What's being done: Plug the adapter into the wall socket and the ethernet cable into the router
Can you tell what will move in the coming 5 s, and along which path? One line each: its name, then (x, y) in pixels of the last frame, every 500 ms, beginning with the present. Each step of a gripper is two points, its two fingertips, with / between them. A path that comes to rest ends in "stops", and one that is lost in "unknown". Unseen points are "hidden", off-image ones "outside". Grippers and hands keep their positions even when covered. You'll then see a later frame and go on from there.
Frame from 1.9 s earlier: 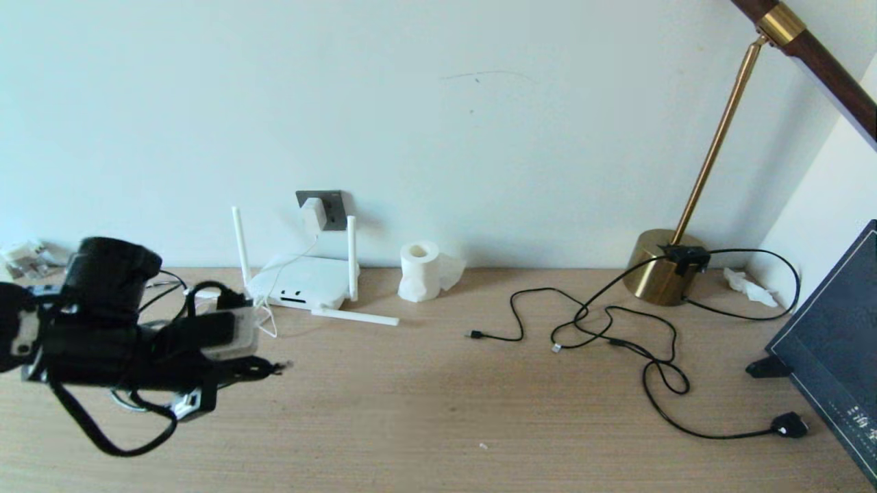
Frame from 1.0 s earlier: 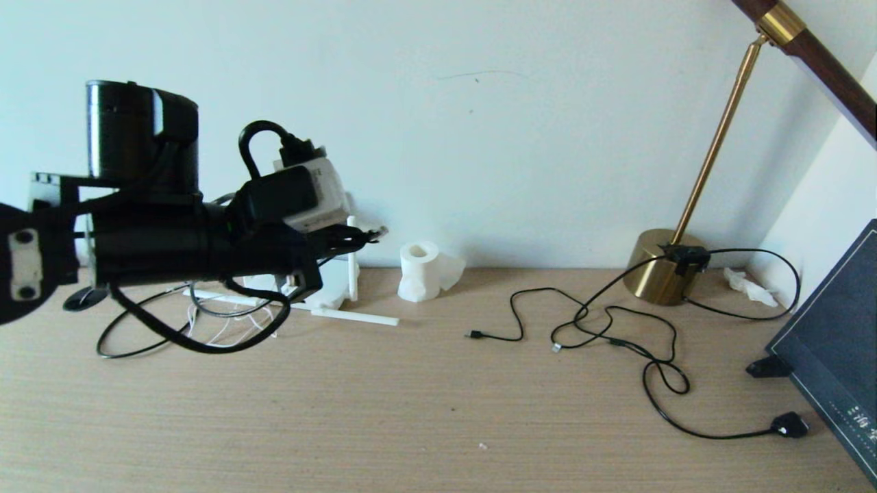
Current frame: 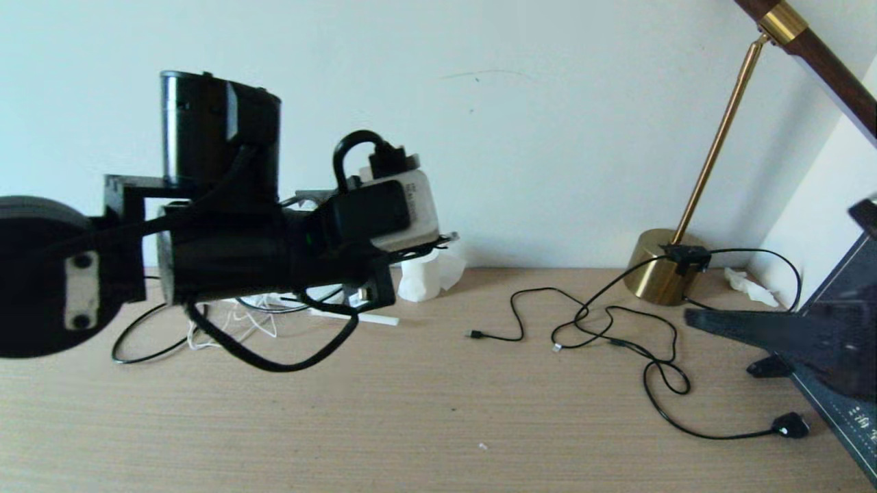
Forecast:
black ethernet cable: (244, 288) (278, 283) (297, 282) (300, 285) (302, 287) (302, 288) (298, 284) (300, 278) stops
robot's left gripper: (424, 235)/(425, 239) (491, 260)/(492, 264) (498, 268)/(498, 271) (502, 268)/(503, 272) (502, 274)/(502, 278) (502, 267)/(504, 284) (487, 217)/(503, 282) (465, 191)/(483, 275) (469, 180)/(485, 272) (486, 168)/(503, 264) (491, 171)/(507, 268)
robot's right gripper: (696, 310)/(694, 310) (554, 263)/(581, 270) (512, 263)/(549, 270) (506, 267)/(539, 272) (518, 273)/(521, 273) (516, 277)/(519, 278) (521, 253)/(525, 256) (541, 216)/(542, 225) (540, 202)/(540, 211) (526, 211)/(526, 221) (524, 219)/(524, 228)

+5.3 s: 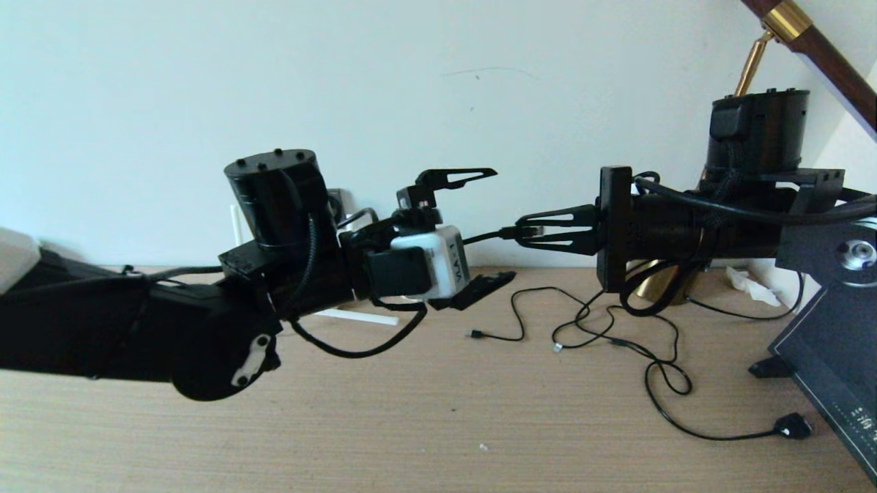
black ethernet cable: (304, 281) (304, 281) (304, 281) (304, 281) (247, 301) (195, 322) (173, 346) (171, 355) (172, 360) (174, 362) (181, 356)
robot's left gripper: (495, 173)/(511, 270) (509, 196)/(519, 250) (516, 227)/(517, 231) (516, 230)/(517, 234) (442, 244)/(443, 247) (308, 244)/(310, 246) (269, 314)/(272, 314) (269, 333)/(271, 333) (271, 350)/(274, 350) (274, 351)/(276, 351) (285, 334)/(287, 334)
robot's right gripper: (523, 220)/(523, 230) (522, 222)/(522, 231) (522, 223)/(522, 232) (521, 206)/(522, 246) (561, 199)/(569, 265) (711, 276)/(779, 298) outside outside outside outside outside

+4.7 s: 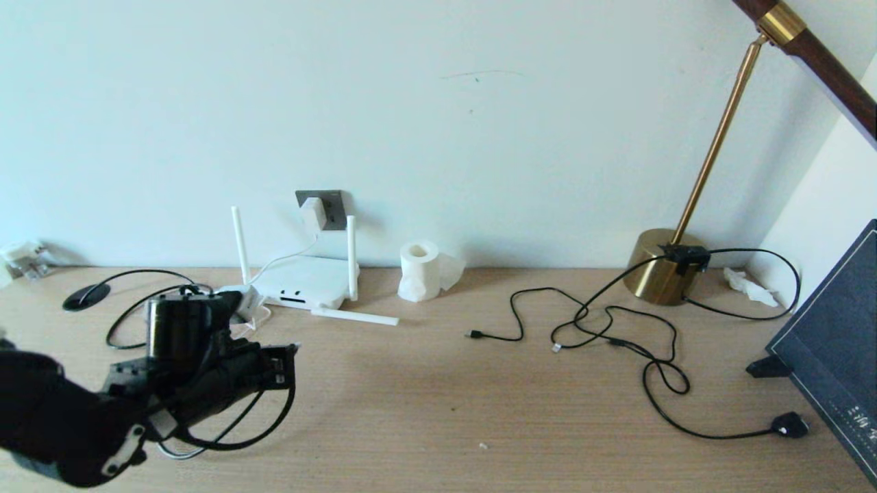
black ethernet cable: (175, 362) (184, 354) (187, 351) (190, 348) stops
robot's left gripper: (279, 350)/(281, 350) (285, 325)/(287, 325) (286, 316)/(288, 316) (285, 315)/(287, 315) (287, 312)/(289, 312) (288, 311)/(290, 310) (289, 312)/(291, 312) (276, 317)/(278, 317) (280, 318)/(282, 318) (282, 316)/(284, 316) (285, 311)/(287, 311)

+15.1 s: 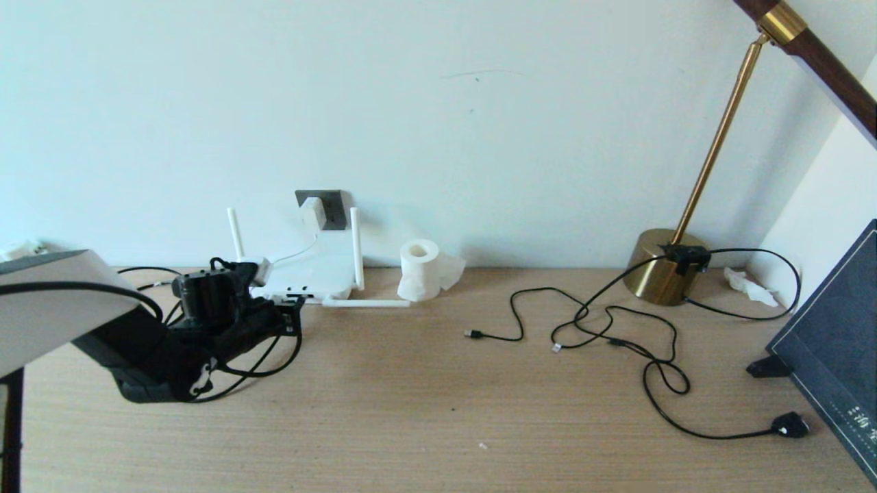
robot's left gripper: (293, 303)/(295, 303) (299, 300)/(301, 300) (303, 299)/(305, 299) (303, 299)/(305, 299) (301, 310)/(303, 310) (293, 318)/(295, 319) (294, 328)/(309, 335) (292, 315)/(326, 332) (301, 316)/(327, 329) (309, 330)/(311, 331) (312, 325)/(314, 326)

